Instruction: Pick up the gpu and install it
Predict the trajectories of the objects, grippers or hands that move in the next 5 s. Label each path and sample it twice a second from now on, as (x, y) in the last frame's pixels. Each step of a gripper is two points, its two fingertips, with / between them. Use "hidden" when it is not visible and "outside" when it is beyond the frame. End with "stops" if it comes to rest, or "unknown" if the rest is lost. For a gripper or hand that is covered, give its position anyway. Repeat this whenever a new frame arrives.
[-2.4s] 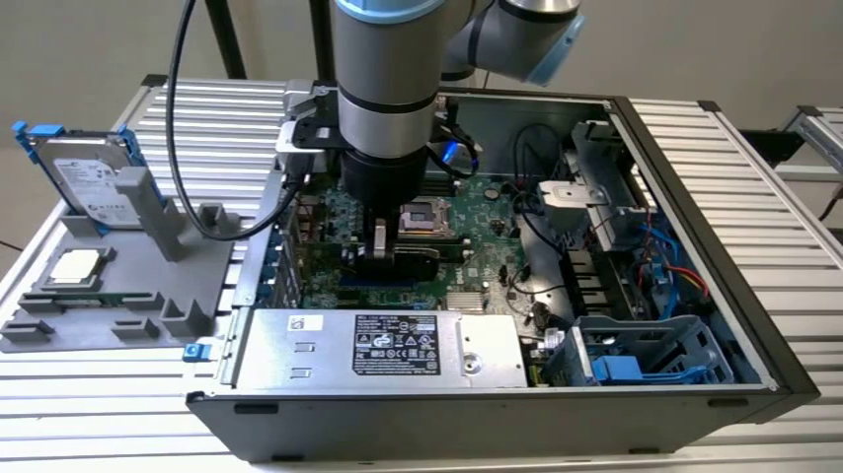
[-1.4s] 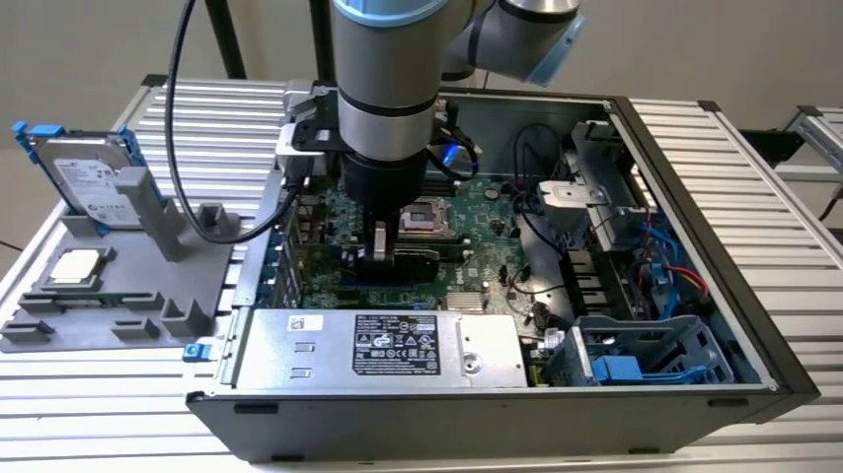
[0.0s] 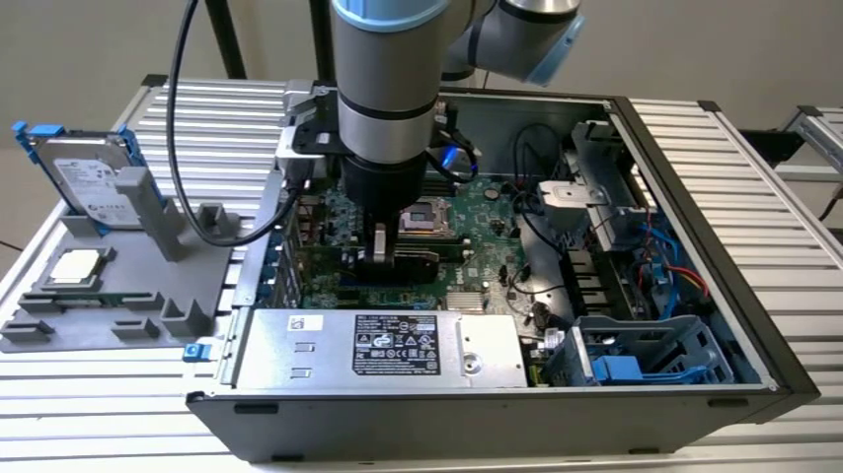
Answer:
gripper: (383, 266)/(383, 266) (383, 267)/(383, 267) (382, 268)/(382, 268) (382, 270)/(382, 270) (382, 270)/(382, 270) (384, 235)/(382, 296) (384, 233)/(381, 293) (384, 220)/(382, 281) (384, 215)/(382, 276) (383, 250)/(383, 250) (383, 250)/(383, 250)

